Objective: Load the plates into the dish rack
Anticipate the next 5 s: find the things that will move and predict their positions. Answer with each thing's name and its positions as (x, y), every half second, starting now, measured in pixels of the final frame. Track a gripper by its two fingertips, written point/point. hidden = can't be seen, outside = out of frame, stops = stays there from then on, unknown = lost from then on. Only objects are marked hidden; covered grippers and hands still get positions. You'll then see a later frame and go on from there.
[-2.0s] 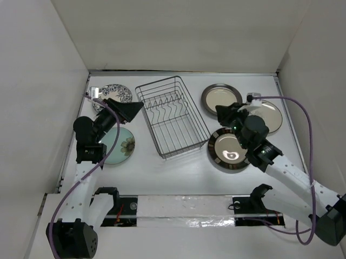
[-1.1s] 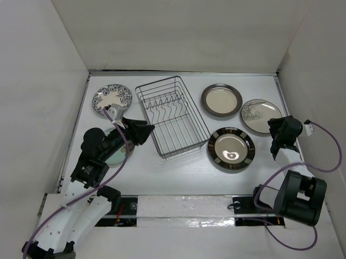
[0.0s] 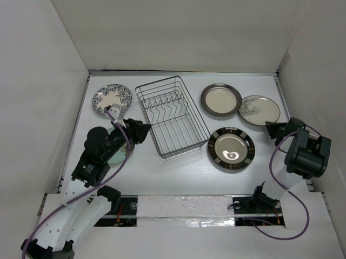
cream plate with tree pattern: (259, 111) (276, 112) (213, 61) (188, 78) (182, 87) (180, 93) stops
cream plate with gray rim: (221, 100) (221, 100) (221, 100) (221, 100) (221, 100) (221, 100) (221, 100) (221, 100) (221, 99) (221, 90) (214, 66)
robot's left gripper: (143, 121)/(150, 124) (143, 121)/(151, 124) (141, 121)/(149, 123) (128, 117)/(138, 119) (127, 117)/(142, 120) (129, 117)/(143, 120) (134, 118)/(141, 120) (137, 119)/(141, 120) (137, 119)/(143, 120) (137, 119)/(143, 120) (136, 118)/(139, 119)
robot's right gripper: (267, 124)/(267, 124) (280, 123)/(280, 123) (232, 68)/(232, 68) (201, 76)/(201, 76) (193, 84)/(193, 84) (186, 92)/(191, 91) (216, 75)/(216, 75) (238, 95)/(247, 102) (232, 101)/(236, 107) (238, 106)/(238, 106) (234, 65)/(234, 65)

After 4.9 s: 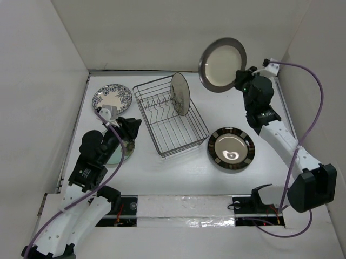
cream plate with gray rim: (222, 65) (179, 69) (174, 80) (174, 87) (173, 93) (173, 95) stops
robot's left gripper: (136, 118)/(141, 119) (134, 118)/(137, 118) (133, 118)/(137, 118) (133, 118)/(138, 118) (133, 117)/(136, 117) (134, 114)/(135, 114) (135, 105)/(142, 103) (119, 99)/(120, 98) (98, 109)/(103, 101) (97, 117)/(103, 109) (104, 114)/(108, 107)
robot's right gripper: (239, 71)/(239, 71) (193, 63)/(193, 63) (183, 78)/(183, 78) (186, 75)/(186, 75) (183, 86)/(183, 86) (183, 88)/(183, 88) (174, 90)/(177, 89) (169, 93)/(181, 89) (194, 77)/(194, 77) (208, 75)/(212, 74) (206, 76)/(210, 75)

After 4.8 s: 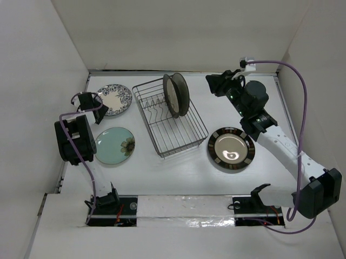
blue and white floral plate: (112, 100) (115, 99) (109, 97) (101, 95) (105, 87) (116, 82) (127, 87) (140, 90) (158, 87) (166, 88) (166, 90)
robot's left gripper: (102, 116)/(106, 109) (106, 110)/(107, 108) (94, 100)/(96, 99) (86, 101)/(88, 100) (87, 93)/(88, 92) (94, 89)/(95, 88) (109, 92)/(110, 91) (110, 104)/(116, 98) (112, 104)/(119, 100) (121, 105)/(125, 103) (121, 105)/(125, 103)
robot's right gripper: (206, 75)/(210, 75) (206, 75)/(210, 75) (202, 77)/(209, 77) (191, 82)/(199, 80) (167, 90)/(176, 86) (142, 88)/(154, 86) (138, 89)/(148, 88) (148, 90)/(149, 90) (172, 85)/(174, 84) (172, 83)/(174, 82) (172, 86)/(174, 85)

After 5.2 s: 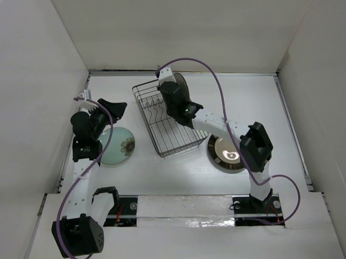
blue and white floral plate: (166, 90) (167, 91) (167, 91) (166, 94) (165, 96) (167, 97) (167, 97) (167, 97) (167, 97) stops
robot's left gripper: (121, 105)/(125, 103) (120, 105)/(125, 102) (120, 105)/(125, 102) (120, 105)/(125, 102) (120, 105)/(125, 102) (121, 104)/(124, 103) (126, 96)/(127, 96) (117, 93)/(123, 97) (128, 110)/(134, 114) (134, 115)/(140, 118) (132, 114)/(138, 117)
robot's right gripper: (172, 85)/(174, 84) (171, 87)/(173, 87) (170, 88)/(173, 87) (168, 89)/(170, 88) (166, 89)/(172, 87) (165, 87)/(165, 87) (135, 145)/(135, 145) (121, 162)/(129, 161) (122, 161)/(130, 164) (125, 154)/(127, 155) (128, 153)/(128, 153)

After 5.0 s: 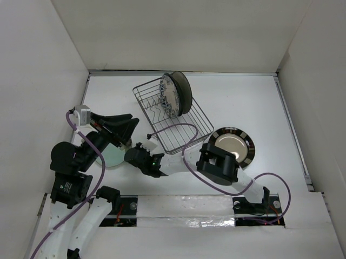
mint green flower plate: (111, 148) (111, 146) (146, 101) (163, 86) (161, 92) (163, 97) (167, 99) stops
plate with dark striped rim: (231, 148) (231, 148) (231, 148) (231, 148) (231, 148) (231, 148) (231, 148) (231, 148) (232, 147) (234, 142) (238, 124)
robot's left gripper: (132, 114)/(138, 117) (112, 109)/(119, 111) (115, 111)/(120, 113) (127, 114)/(133, 115) stops
robot's right gripper: (128, 153)/(128, 153) (130, 145)/(130, 145) (161, 98)/(161, 98) (178, 84)/(178, 84) (174, 88)/(174, 88) (173, 94)/(174, 94) (165, 94)/(174, 92) (231, 107)/(231, 107) (236, 144)/(236, 144) (239, 131)/(239, 131) (237, 107)/(237, 107)

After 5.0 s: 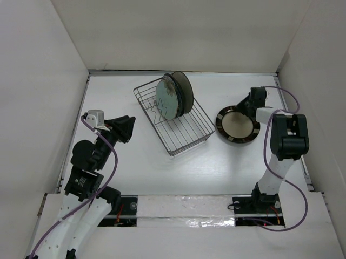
plate with dark striped rim: (238, 124) (238, 124) (237, 124) (235, 122) (233, 109) (229, 78) (173, 76) (167, 84) (161, 94) (159, 100) (159, 100)
robot's right gripper: (237, 107)/(237, 107) (254, 122)/(259, 133) (250, 131)/(253, 139) (249, 128)/(249, 130) (254, 129)/(254, 129) (259, 89)/(259, 89) (184, 69)/(184, 69) (176, 77)/(176, 77) (169, 87)/(169, 87) (157, 94)/(166, 90) (181, 86)/(194, 84)

